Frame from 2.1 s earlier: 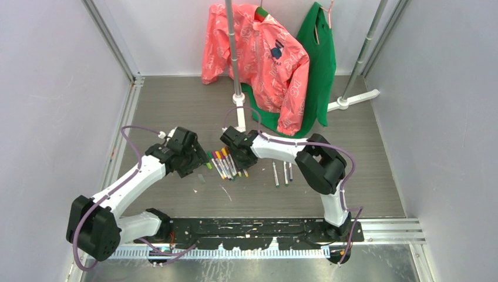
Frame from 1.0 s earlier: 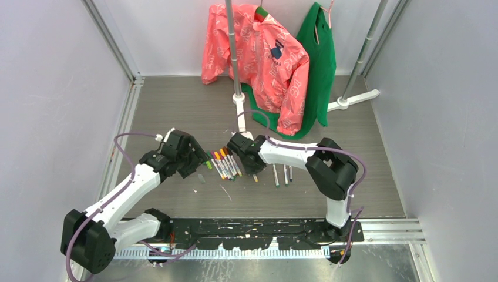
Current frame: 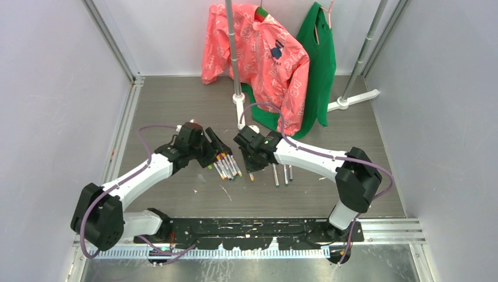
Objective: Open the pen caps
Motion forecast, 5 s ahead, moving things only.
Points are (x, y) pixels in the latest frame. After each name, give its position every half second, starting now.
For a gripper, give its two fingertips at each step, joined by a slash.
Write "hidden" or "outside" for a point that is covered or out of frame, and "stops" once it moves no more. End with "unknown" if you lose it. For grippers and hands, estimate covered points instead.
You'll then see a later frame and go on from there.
white pen with yellow end: (247, 165) (240, 165) (236, 166) (236, 166) (236, 165) (237, 165) (236, 167) (238, 167) (256, 165) (266, 165) (269, 167)
blue pen cap: hidden hidden (231, 153) (231, 154) (231, 153) (231, 153) (230, 155) (231, 156) (222, 149) (209, 162) (201, 176)
robot's left gripper: (217, 158)/(229, 149) (226, 157)/(236, 148) (230, 154)/(237, 148) (235, 152)/(236, 151) (235, 152)/(236, 151) (234, 150)/(236, 149) (231, 152)/(232, 151) (231, 154)/(232, 152) (226, 135)/(227, 134) (204, 168)/(205, 167) (199, 180)/(201, 178)
robot's right gripper: (249, 171)/(251, 170) (241, 171)/(243, 171) (236, 172)/(238, 171) (235, 172)/(237, 172) (234, 171)/(238, 170) (234, 169)/(236, 168) (234, 171)/(236, 170) (239, 170)/(240, 169) (259, 180)/(260, 180) (266, 171)/(268, 171) (268, 173)/(272, 172)

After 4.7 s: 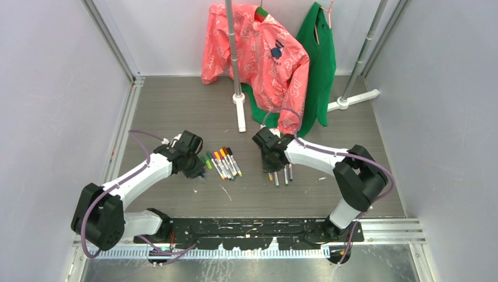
robot's left gripper: (201, 173)/(202, 172) (198, 181)/(202, 178) (194, 175)/(202, 169) (191, 171)/(198, 165) (189, 172)/(196, 166) (187, 172)/(194, 166) (185, 171)/(192, 166) (186, 172)/(193, 166) (187, 172)/(195, 166) (200, 165)/(207, 160) (216, 155)/(222, 149)
robot's right gripper: (268, 171)/(270, 171) (267, 172)/(273, 172) (260, 160)/(268, 158) (253, 161)/(262, 158) (237, 167)/(245, 164) (235, 168)/(244, 164) (235, 164)/(243, 160) (236, 164)/(244, 161) (241, 163)/(241, 163) (244, 170)/(245, 170) (238, 170)/(239, 170)

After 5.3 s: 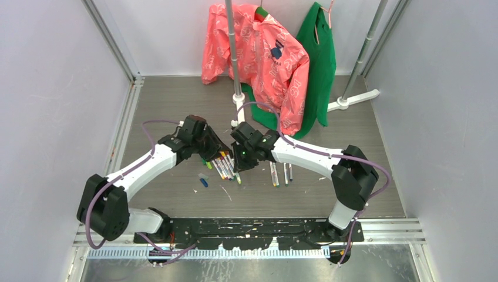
white pen with lime end: (235, 169) (232, 166) (230, 165) (231, 165) (231, 165) (239, 168) (255, 173) (262, 168) (267, 167) stops
black pen cap: (231, 155) (228, 153) (226, 152) (227, 152) (226, 152) (225, 149) (222, 139) (210, 157) (199, 176) (198, 179) (200, 182)
robot's left gripper: (222, 154)/(228, 149) (227, 152)/(233, 147) (229, 151)/(231, 149) (229, 151)/(232, 149) (227, 151)/(229, 149) (225, 154)/(227, 151) (223, 139)/(224, 137) (208, 160)/(211, 158) (197, 175)/(199, 174) (195, 179)/(198, 177) (195, 179)/(198, 177)
robot's right gripper: (236, 170)/(237, 170) (231, 167)/(232, 167) (231, 167)/(232, 167) (231, 167)/(234, 166) (230, 168)/(231, 168) (234, 170)/(236, 169) (254, 177)/(255, 177) (261, 171)/(263, 171) (267, 172)/(269, 172) (267, 172)/(271, 171) (267, 170)/(273, 170)

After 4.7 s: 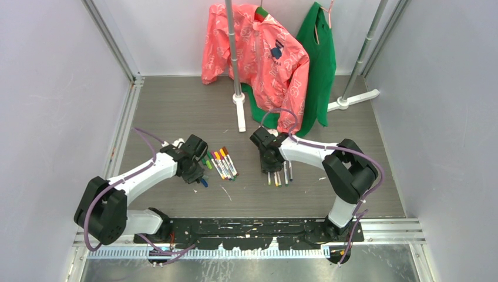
white pen with brown end: (231, 162) (231, 162) (231, 162) (231, 162) (231, 162) (231, 162) (231, 162) (231, 161) (230, 161) (233, 164) (239, 169)
robot's left gripper: (195, 179)/(198, 177) (195, 179)/(198, 176) (193, 175)/(197, 172) (185, 170)/(203, 155) (188, 173)/(206, 158) (187, 173)/(205, 159) (185, 173)/(203, 159) (184, 173)/(202, 159) (185, 176)/(202, 161) (187, 175)/(202, 161) (192, 173)/(203, 162)
robot's right gripper: (267, 172)/(272, 171) (267, 168)/(273, 167) (260, 163)/(268, 161) (247, 163)/(256, 160) (238, 164)/(247, 161) (232, 164)/(241, 160) (231, 165)/(240, 161) (232, 167)/(240, 163) (230, 170)/(235, 167) (232, 169)/(234, 168) (244, 175)/(246, 174)

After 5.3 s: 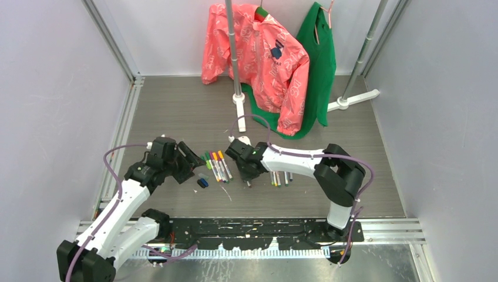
white pen with brown end: (244, 173) (227, 178) (220, 180) (215, 179) (215, 181) (215, 182) (216, 182) (216, 182) (217, 182) (219, 181) (222, 183)
brown pen cap: hidden (223, 165) (216, 166) (211, 166) (209, 168) (209, 169) (209, 169) (210, 169) (211, 169) (212, 168) (212, 165)
robot's left gripper: (194, 172)/(204, 162) (202, 168)/(211, 159) (207, 169)/(216, 160) (209, 169)/(215, 163) (212, 167)/(213, 165) stops
robot's right gripper: (246, 179)/(248, 178) (229, 183)/(231, 183) (221, 185)/(223, 184) (216, 186)/(218, 186) (216, 188)/(218, 188) (216, 188)/(218, 188) (213, 188)/(218, 186) (214, 187)/(216, 187) (216, 186)/(218, 186) (219, 186)/(221, 185) (221, 184)/(223, 184)

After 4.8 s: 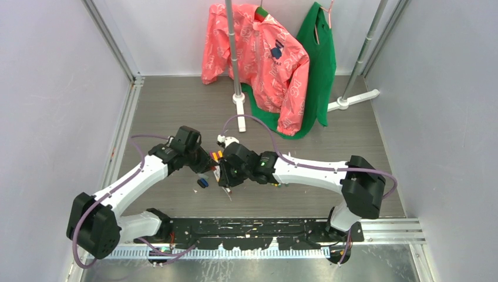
white pen with brown end: (221, 181) (227, 190) (239, 180) (255, 170) (261, 170) stops
brown pen cap: (213, 167) (208, 155) (202, 160) (198, 172) (197, 176) stops
robot's left gripper: (214, 165)/(215, 163) (207, 155)/(209, 153) (204, 160)/(205, 158) (197, 172)/(199, 170) (195, 176)/(198, 174) (194, 174)/(199, 170) (189, 172)/(202, 162) (185, 173)/(202, 158) (185, 180)/(202, 165) (182, 183)/(198, 168) (181, 182)/(197, 167)
robot's right gripper: (221, 184)/(223, 183) (225, 194)/(227, 194) (236, 185)/(238, 185) (256, 174)/(259, 173) (260, 174)/(265, 173) (260, 172)/(266, 171) (253, 164)/(262, 162) (240, 159)/(250, 156) (230, 167)/(240, 164) (228, 173)/(237, 169) (229, 176)/(235, 173)

